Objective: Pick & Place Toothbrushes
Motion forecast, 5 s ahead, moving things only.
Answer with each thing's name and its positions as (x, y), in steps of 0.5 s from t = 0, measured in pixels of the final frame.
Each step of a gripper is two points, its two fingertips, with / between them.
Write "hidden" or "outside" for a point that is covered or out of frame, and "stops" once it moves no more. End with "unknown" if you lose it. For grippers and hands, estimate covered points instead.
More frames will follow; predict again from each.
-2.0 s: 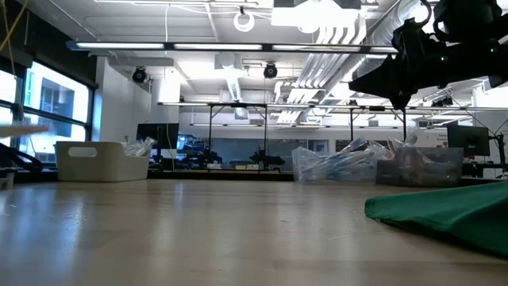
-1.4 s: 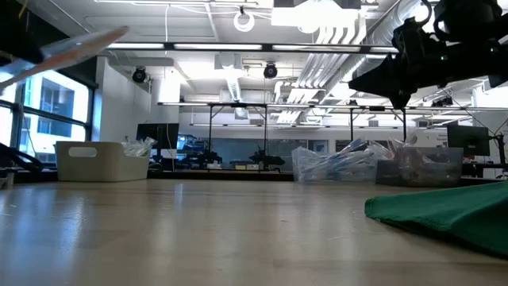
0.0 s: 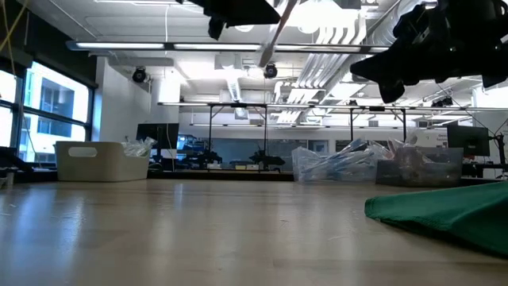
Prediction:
wrapped orange toothbrush: (279, 25) (311, 34) (313, 38) (313, 42) (315, 45) (316, 50) (324, 73) (377, 78) (402, 91) (404, 111) (405, 131)
robot's left gripper: (278, 19)/(278, 19) (304, 33)/(304, 33) (305, 39)/(305, 39) (306, 48)/(306, 48) (306, 50)/(306, 50) (305, 50)/(308, 45) (280, 19)/(283, 11) (269, 35)/(272, 27) stops
robot's right gripper: (350, 69)/(350, 69) (353, 34)/(346, 45) (326, 32)/(318, 49) (316, 15)/(308, 32) (312, 25)/(311, 27) (312, 28)/(311, 29) (316, 56)/(316, 57) (371, 72)/(373, 72) (401, 74)/(402, 73) (405, 113)/(406, 113) (413, 132)/(419, 131)

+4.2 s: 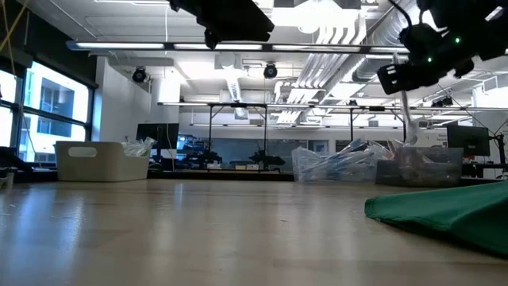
wrapped orange toothbrush: (403, 99) (405, 119) (407, 139) (413, 156) stops
robot's left gripper: (268, 37)/(271, 28) (268, 37)/(272, 28) (268, 37)/(272, 28) (265, 42)/(269, 33) (209, 96)/(214, 86) outside/(7, 103) outside outside outside outside outside
robot's right gripper: (397, 85)/(399, 84) (410, 127)/(412, 127) (409, 127)/(422, 125) (372, 101)/(380, 103) (358, 79)/(357, 81) (354, 96)/(355, 98) (348, 88)/(348, 91) (346, 80)/(346, 82) (346, 78)/(346, 81) (346, 77)/(346, 79) (347, 74)/(346, 76)

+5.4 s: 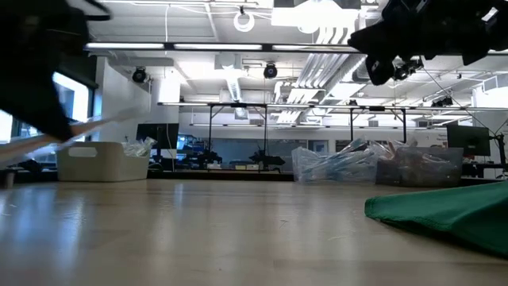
wrapped orange toothbrush: (57, 137) (185, 98) (262, 50) (264, 50) (260, 56) (264, 57) (281, 60) (344, 82) (385, 108) (412, 135) (412, 144)
robot's left gripper: (66, 139)/(66, 138) (210, 102)/(210, 102) (269, 44)/(269, 44) (269, 45)/(269, 45) (268, 49)/(268, 49) (266, 53)/(266, 52) (264, 54)/(269, 44) (232, 37)/(238, 30) (229, 44)/(235, 37) (227, 48)/(232, 42) (227, 48)/(233, 41)
robot's right gripper: (350, 39)/(348, 43) (358, 22)/(355, 26) (345, 33)/(343, 37) (307, 30)/(302, 43) (264, 19)/(259, 36) (261, 28)/(261, 29) (271, 29)/(271, 30) (330, 74)/(330, 74) (380, 97)/(381, 97) (401, 124)/(402, 124) (398, 127)/(408, 124)

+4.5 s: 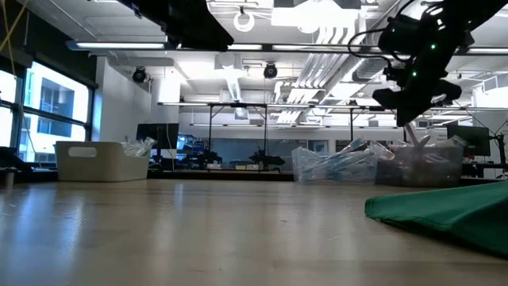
wrapped orange toothbrush: (412, 135) (412, 144) (412, 153) stops
robot's left gripper: (227, 48)/(232, 42) (227, 48)/(233, 41) (226, 49)/(232, 43) (228, 47)/(230, 45) (192, 51)/(192, 51) (153, 67)/(153, 67) (137, 68)/(137, 68) (133, 90)/(133, 90) (124, 98)/(124, 98) (120, 98)/(120, 98) (119, 98)/(119, 98)
robot's right gripper: (401, 124)/(402, 124) (398, 127)/(408, 124) (378, 96)/(388, 95) (344, 61)/(344, 62) (359, 41)/(359, 41) (392, 21)/(392, 21) (405, 42)/(405, 43) (407, 54)/(407, 54) (401, 71)/(401, 71) (397, 74)/(397, 74) (397, 74)/(397, 74)

